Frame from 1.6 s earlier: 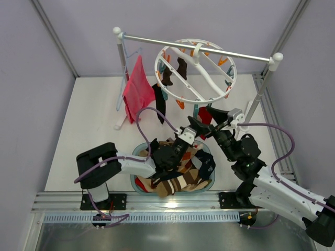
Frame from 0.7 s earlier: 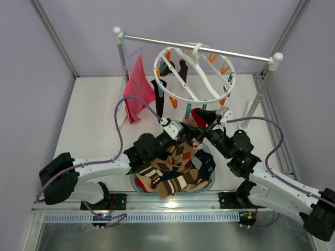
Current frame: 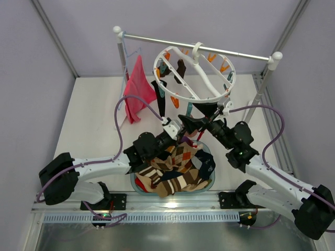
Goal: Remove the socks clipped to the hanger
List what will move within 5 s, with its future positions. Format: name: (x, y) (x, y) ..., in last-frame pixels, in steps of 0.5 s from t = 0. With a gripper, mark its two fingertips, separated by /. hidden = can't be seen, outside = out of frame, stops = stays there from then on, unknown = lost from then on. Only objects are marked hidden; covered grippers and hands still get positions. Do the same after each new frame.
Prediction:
white round clip hanger: (194, 74) (189, 74) (184, 74) (184, 73) stops
pink sock: (189, 131) (189, 130) (188, 129) (189, 130) (185, 130) (185, 138) (188, 150) (188, 155) (186, 153) (187, 155) (189, 158)
red sock: (203, 124) (200, 122) (198, 121) (199, 117) (201, 117) (206, 115) (209, 112) stops
black sock: (160, 97) (155, 102) (149, 107) (148, 101) (151, 102) (153, 106) (154, 108) (157, 110) (157, 111) (154, 109) (155, 108)
dark brown sock: (165, 70) (162, 72) (159, 73) (157, 75) (157, 72) (153, 77) (149, 85) (147, 86) (147, 85) (146, 83) (146, 82)
dark brown sock: (180, 71) (176, 71) (172, 70) (168, 71) (165, 68) (166, 70) (165, 75) (161, 74) (159, 72) (162, 72) (164, 71)
robot's left gripper: (190, 125)/(190, 125) (190, 125)/(190, 125) (190, 125)/(190, 125) (190, 126)/(190, 126) (187, 127)/(187, 127) (184, 130)/(184, 130) (183, 158)/(183, 158) (190, 162)/(190, 163) (173, 149)/(188, 163) (171, 139)/(189, 154) (194, 120)/(210, 133)
robot's right gripper: (180, 114)/(193, 102) (177, 112)/(188, 101) (178, 108)/(181, 104) (180, 104)/(182, 101) (178, 110)/(189, 98) (194, 117)/(208, 106) (207, 119)/(223, 112) (210, 119)/(227, 112) (210, 120)/(227, 113) (221, 118)/(239, 115) (240, 118)/(257, 123)

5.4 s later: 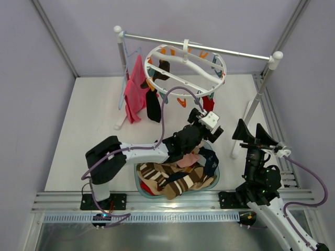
red sock: (208, 111) (206, 115) (204, 119) (199, 117) (196, 120) (204, 126) (205, 130) (204, 133) (204, 135) (201, 135) (192, 130)
black sock: (153, 106) (152, 105) (151, 103) (150, 94) (151, 88) (151, 96) (151, 102) (149, 96) (149, 101) (150, 103) (159, 107)
dark brown sock: (146, 82) (146, 79) (148, 75) (164, 70) (164, 61) (159, 69) (156, 75) (159, 70) (159, 71) (157, 76) (153, 89)
dark brown sock: (163, 71) (161, 69) (163, 68) (182, 71) (177, 65) (172, 69) (169, 70) (176, 68) (176, 70) (169, 74) (161, 77)
robot's left gripper: (203, 113)/(219, 125) (208, 110)/(209, 111) (204, 121)/(204, 121) (198, 120)/(198, 120) (199, 123)/(199, 123) (208, 128)/(208, 128) (206, 129)/(206, 129) (205, 131)/(205, 131) (204, 131)/(204, 131) (202, 130)/(202, 130) (193, 122)/(193, 122)
robot's right gripper: (241, 119)/(258, 123) (240, 119)/(257, 122) (227, 116)/(246, 118) (211, 109)/(231, 106) (200, 109)/(221, 103) (200, 112)/(221, 105) (195, 109)/(216, 103) (193, 105)/(213, 101) (201, 98)/(206, 97) (195, 99)/(211, 95) (200, 106)/(223, 102)

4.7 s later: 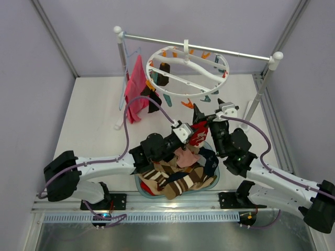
red sock: (198, 133) (186, 127) (186, 167) stops
black sock: (152, 99) (166, 114) (164, 113) (158, 114) (156, 110) (156, 109) (158, 109) (165, 111) (179, 116) (192, 123) (191, 125)
dark brown sock: (154, 81) (153, 96) (146, 88) (148, 90) (148, 89) (148, 88) (148, 88) (149, 90) (152, 92) (157, 105) (164, 113)
dark brown sock: (163, 74) (158, 79) (156, 74) (162, 76) (162, 74) (163, 74) (163, 74) (162, 75) (160, 79) (154, 92) (154, 102)
robot's left gripper: (199, 128)/(199, 128) (186, 124)/(186, 124) (185, 163)/(185, 163) (186, 167)/(186, 167) (168, 144)/(184, 159) (145, 116)/(164, 123) (150, 111)/(167, 116) (161, 111)/(161, 111) (189, 127)/(189, 127) (208, 138)/(208, 138) (193, 138)/(193, 138)
robot's right gripper: (195, 103)/(218, 98) (203, 108)/(225, 105) (208, 109)/(231, 107) (209, 109)/(232, 108) (210, 109)/(233, 108) (209, 112)/(231, 109) (209, 112)/(231, 109) (207, 113)/(229, 109) (207, 113)/(229, 110) (209, 113)/(231, 109) (198, 112)/(219, 105)

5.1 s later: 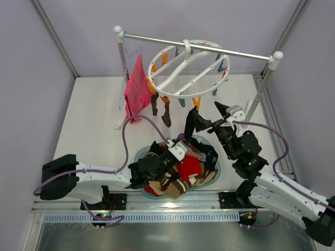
white round clip hanger: (189, 70) (188, 70) (188, 70) (190, 70) (198, 72) (194, 72) stops
black sock: (189, 125) (186, 127) (187, 131) (188, 132) hidden (184, 147) (173, 155) (171, 158) stops
dark brown sock: (166, 114) (162, 111) (158, 108) (157, 108) (163, 109) (164, 120) (166, 120) (168, 112) (166, 108) (163, 106) (160, 106)
dark brown sock: (154, 104) (152, 100) (150, 95) (154, 96) (161, 99) (147, 105) (151, 105) (160, 101) (160, 97) (156, 93) (156, 95)
robot's left gripper: (191, 139)/(191, 139) (188, 140)/(188, 140) (192, 144)/(192, 144) (194, 146)/(194, 146) (193, 146)/(193, 146) (183, 143)/(183, 143) (174, 149)/(174, 149) (174, 160)/(174, 160) (163, 150)/(177, 162) (153, 135)/(171, 145) (150, 106)/(168, 113)
robot's right gripper: (194, 110)/(215, 102) (184, 105)/(205, 97) (175, 106)/(197, 98) (176, 99)/(192, 95) (185, 95)/(191, 94) (190, 107)/(215, 103) (203, 110)/(226, 108) (207, 111)/(231, 109) (209, 110)/(233, 109) (211, 109)/(234, 108) (212, 105)/(234, 105)

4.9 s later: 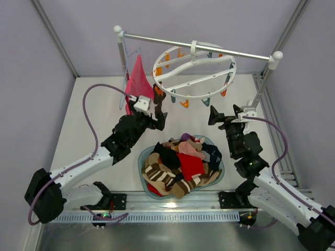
dark brown sock: (159, 106) (169, 108) (184, 114) (207, 123) (205, 124) (200, 126) (194, 128) (188, 131) hidden hidden hidden
dark brown sock: (156, 94) (157, 98) (161, 103) (175, 115) (171, 117) (170, 116) (169, 114) (169, 111) (167, 113) (167, 111) (165, 111)
robot's left gripper: (149, 106)/(167, 113) (160, 106)/(168, 109) (187, 121)/(187, 121) (210, 134)/(210, 134) (204, 132)/(204, 132) (199, 136)/(199, 136) (195, 133)/(195, 133) (192, 131)/(192, 131) (189, 130)/(189, 130) stops
robot's right gripper: (212, 106)/(234, 105) (212, 105)/(233, 104) (213, 106)/(234, 105) (219, 109)/(240, 108) (211, 110)/(231, 106) (197, 104)/(217, 96) (188, 111)/(211, 103) (178, 112)/(201, 104) (177, 111)/(200, 105) (177, 112)/(199, 106) (181, 108)/(193, 105)

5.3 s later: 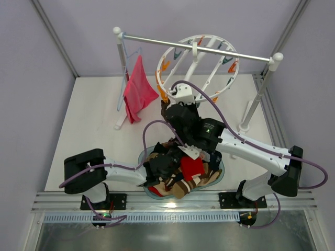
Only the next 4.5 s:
red sock: (191, 166) (191, 166) (191, 166) (189, 166) (196, 168) (199, 168) stops
black sock: hidden hidden (171, 159) (169, 159) (175, 162) stops
dark brown sock: hidden hidden (181, 146) (170, 158) (175, 162) (175, 162) (167, 160) (161, 158) stops
dark brown sock: (165, 110) (171, 117) (177, 119) (177, 118) (170, 111) (163, 105) (161, 104) (162, 106) (167, 110) (172, 114)
blue basket of socks: (181, 167) (181, 167) (181, 167) (181, 167) (187, 170) stops
robot's left gripper: (186, 131)/(186, 131) (185, 135)/(185, 135) (176, 135)/(176, 135) (167, 155)/(167, 155) (176, 159)/(176, 159) (159, 149)/(175, 159) (145, 139)/(165, 148) (149, 142)/(168, 152) (141, 117)/(161, 122) (160, 111)/(177, 118)
robot's right gripper: (189, 105)/(190, 105) (180, 110)/(202, 105) (191, 117)/(214, 113) (201, 128)/(222, 124) stops

